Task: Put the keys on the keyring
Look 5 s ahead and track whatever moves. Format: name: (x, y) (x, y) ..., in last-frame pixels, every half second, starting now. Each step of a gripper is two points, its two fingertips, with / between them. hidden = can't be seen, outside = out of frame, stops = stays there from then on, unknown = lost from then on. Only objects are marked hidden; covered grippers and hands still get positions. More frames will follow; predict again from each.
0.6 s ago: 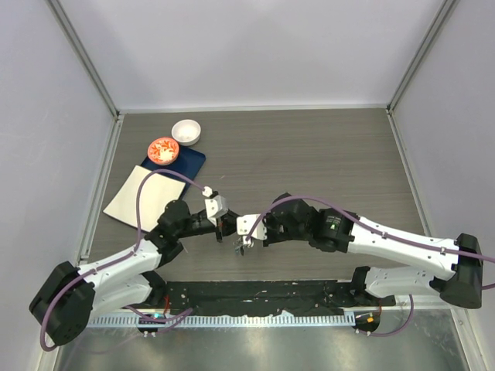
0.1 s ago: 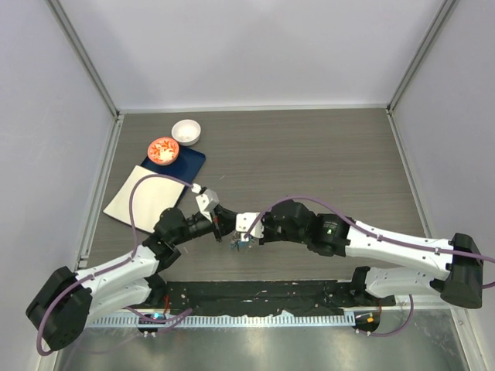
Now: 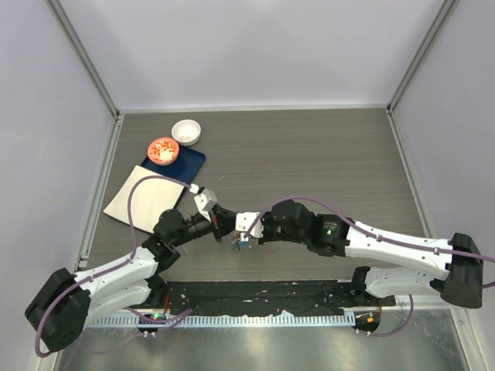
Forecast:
large metal keyring with blue handle: (243, 235) (246, 234) (249, 234) (251, 233) (251, 233) (252, 233) (253, 231) (250, 229) (248, 226) (249, 225) (253, 226)
key with green tag: hidden hidden hidden (251, 216) (250, 217) (251, 216) (257, 212) hidden hidden hidden (248, 206)
robot's left gripper: (245, 215)/(245, 215) (234, 210)/(239, 216) (237, 207)/(246, 221) (253, 207)/(256, 221) (256, 213)/(256, 225) (258, 218)/(258, 223) (256, 217)/(256, 217) (250, 213)/(250, 213) (246, 207)/(246, 207) (246, 203)/(246, 204) (232, 192)/(241, 201)
robot's right gripper: (254, 222)/(254, 222) (256, 221)/(256, 221) (259, 221)/(259, 221) (260, 222)/(260, 222) (261, 222)/(261, 222) (261, 222)/(261, 222) (264, 221)/(264, 221) (260, 218)/(260, 218) (254, 216)/(254, 216) (253, 211)/(253, 211) (260, 217)/(260, 217)

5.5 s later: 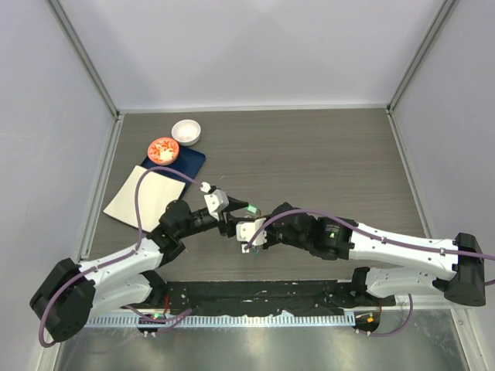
large metal keyring with blue handle: (254, 233) (254, 233) (254, 233) (255, 232) (255, 230) (267, 192) (283, 144) hidden (333, 185) stops
key with green tag: (253, 209) (256, 211) (254, 209) (254, 209) (254, 209) hidden hidden hidden hidden (360, 176) (360, 176)
key with yellow tag: hidden hidden hidden hidden hidden hidden (292, 155) hidden (340, 213) stops
robot's left gripper: (248, 204)/(254, 218) (255, 209)/(257, 220) (259, 214)/(259, 222) (257, 218)/(257, 218) (255, 214)/(255, 214) (232, 181)/(245, 193) (191, 174)/(217, 175) (168, 188)/(194, 185) (171, 200)/(198, 197) (157, 185)/(183, 175) (116, 195)/(144, 184)
robot's right gripper: (262, 219)/(262, 219) (263, 221)/(263, 221) (262, 221)/(262, 221) (265, 221)/(265, 221) (263, 220)/(263, 220) (269, 201)/(269, 201) (295, 127)/(295, 127) (317, 186)/(317, 186) (330, 187)/(351, 192) (374, 170)/(399, 185) (405, 182)/(435, 199)

